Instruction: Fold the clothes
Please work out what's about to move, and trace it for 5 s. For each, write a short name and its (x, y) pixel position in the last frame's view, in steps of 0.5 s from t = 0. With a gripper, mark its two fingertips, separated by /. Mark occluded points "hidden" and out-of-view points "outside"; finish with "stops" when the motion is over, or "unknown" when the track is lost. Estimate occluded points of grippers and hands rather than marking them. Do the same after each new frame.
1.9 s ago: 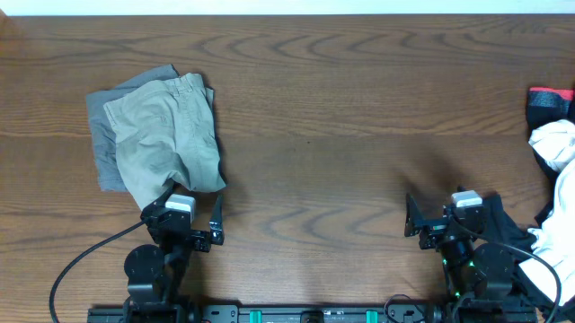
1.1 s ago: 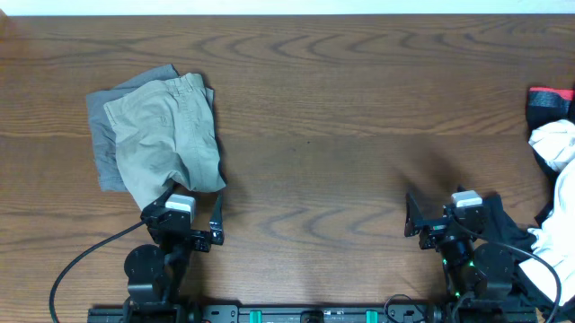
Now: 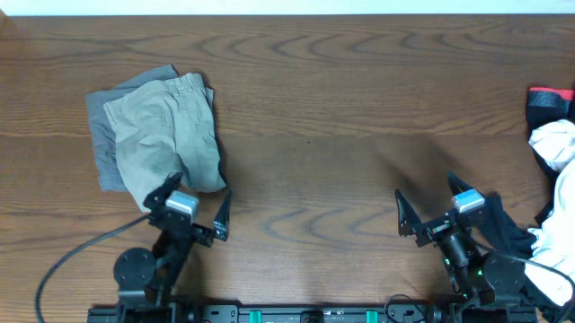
white t-shirt: (559, 214) (559, 214) (559, 214) (559, 214) (549, 161) (442, 81) (330, 122) (299, 169) stops
robot's left gripper: (180, 173)/(228, 189) (173, 121)/(220, 128) (184, 115)/(228, 118) (184, 115)/(228, 118) (184, 115)/(228, 118) (184, 113)/(228, 115) stops
robot's right gripper: (399, 190)/(444, 173) (404, 128)/(446, 129) (473, 105)/(517, 127) outside outside (450, 3)/(450, 3) (355, 62)/(366, 59) (425, 120)/(443, 125) (462, 217)/(462, 217) (532, 252)/(532, 252) (559, 186)/(559, 191)

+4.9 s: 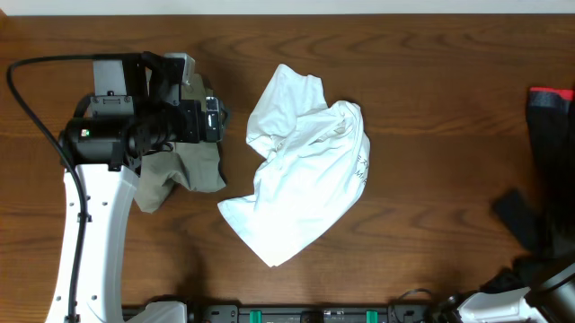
white t-shirt: (299, 169) (299, 169) (305, 167) (337, 156) (368, 146) (393, 137) (392, 138) (390, 139) (377, 143) (327, 156) (318, 161)
robot's left gripper: (184, 110)/(228, 113) (204, 110)/(247, 116) (219, 116)/(260, 123) (219, 121)/(260, 127) (230, 110)/(271, 119) (285, 89)/(320, 100) (326, 116)/(349, 122) (340, 118)/(348, 119) (315, 101)/(316, 101) (301, 30)/(302, 30) (342, 36)/(343, 36)
robot's right gripper: (551, 222)/(551, 222) (469, 101)/(482, 112) (340, 101)/(364, 99) (362, 88)/(362, 88) (457, 88)/(460, 89) (442, 102)/(471, 114) (434, 114)/(463, 126) (433, 116)/(461, 128) (432, 117)/(460, 130) (405, 119)/(433, 125) (362, 115)/(392, 107)

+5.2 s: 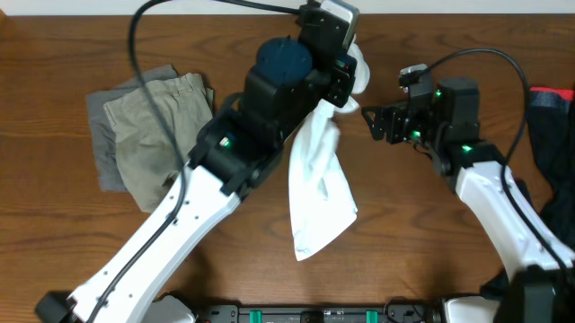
white t-shirt: (323, 161) (332, 126) (327, 130) (343, 119) (374, 118) (348, 146) (382, 157) (383, 153) (380, 163) stops
robot's left gripper: (350, 30)/(351, 30) (324, 15)/(326, 16) (313, 13)/(315, 14) (293, 8)/(295, 9) (208, 25)/(210, 26) (143, 86)/(145, 87) (246, 29)/(248, 29) (259, 21)/(286, 29) (226, 70)/(271, 85) (263, 133)/(286, 141) (291, 162)/(292, 162)
robot's right gripper: (363, 110)/(392, 104) (359, 109)/(387, 104) (363, 129)/(364, 129) (456, 88)/(456, 88) (553, 87)/(553, 87) outside (556, 78)/(556, 78) (468, 46)/(480, 51) (460, 95)/(477, 106) (424, 118)/(445, 127) (424, 147)/(424, 147)

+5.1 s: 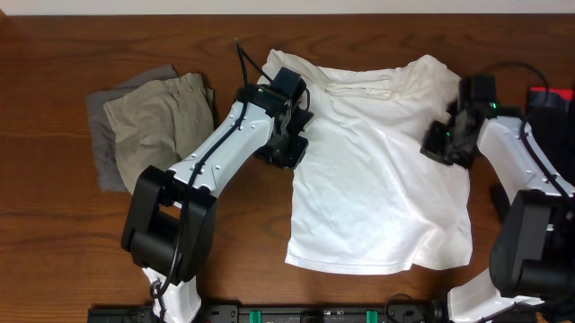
white t-shirt: (380, 163) (386, 156) (397, 143) (407, 133) (403, 133) (405, 133) (413, 143) (418, 150) (420, 151) (420, 151) (408, 147)
robot's left gripper: (291, 163)/(292, 163) (290, 165)/(291, 165) (285, 151)/(294, 156) (261, 117)/(287, 127) (227, 108)/(255, 108) (227, 111)/(255, 111) (230, 109)/(260, 109) (294, 120)/(315, 132) (353, 140)/(363, 162) (350, 139)/(353, 144) (312, 100)/(313, 101)
robot's right gripper: (430, 155)/(430, 155) (445, 167)/(445, 167) (447, 97)/(447, 97) (463, 67)/(477, 78) (366, 119)/(373, 118) (356, 168)/(356, 168) (454, 194)/(456, 194) (413, 148)/(443, 154) (412, 133)/(444, 141) stops

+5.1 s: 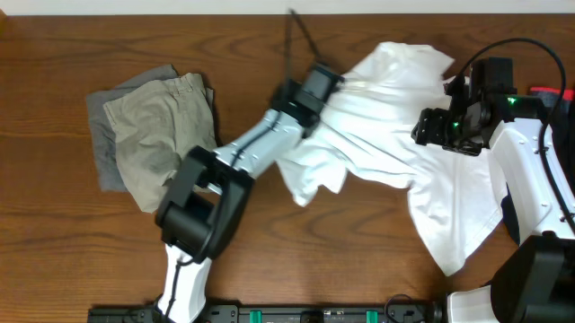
white t-shirt: (404, 145) (384, 144) (384, 144) (384, 144) (384, 144) (384, 144) (383, 144) (380, 142) (375, 134) (371, 124) (370, 119)
robot's left gripper: (284, 87)/(285, 88) (230, 90)/(265, 108) (237, 156)/(266, 156) (249, 193)/(272, 189) (246, 192)/(261, 190) (251, 193)/(267, 190) (255, 202)/(256, 201) (236, 165)/(237, 165) stops
robot's right gripper: (413, 133)/(444, 141) (413, 132)/(445, 141) (413, 131)/(445, 139) (413, 134)/(445, 142) (413, 137)/(445, 145) (413, 140)/(445, 149) (412, 146)/(445, 155) (427, 191)/(429, 191) (451, 200)/(451, 200) (457, 127)/(457, 127) (444, 115)/(455, 126)

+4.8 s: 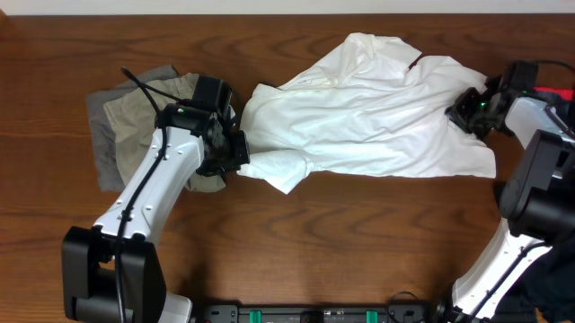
white t-shirt: (368, 118) (373, 119) (373, 119) (373, 119) (373, 119) (373, 119) (373, 119) (384, 113) (341, 122) (301, 179) (377, 136)
robot's left gripper: (238, 163)/(238, 163) (238, 162)/(239, 162) (238, 161)/(239, 161) (239, 160)/(239, 160) (239, 160)/(240, 160) (239, 160)/(239, 160) (238, 162)/(239, 162) (227, 109)/(228, 109) (168, 20)/(169, 20) (139, 61)/(140, 62) (171, 18)/(173, 18)
robot's right gripper: (445, 112)/(449, 118) (472, 126)/(489, 141) (480, 183)/(494, 202) (484, 167)/(492, 186) (483, 179)/(483, 180) (485, 169)/(490, 179) (494, 169)/(494, 169) (530, 150)/(530, 150) outside outside outside

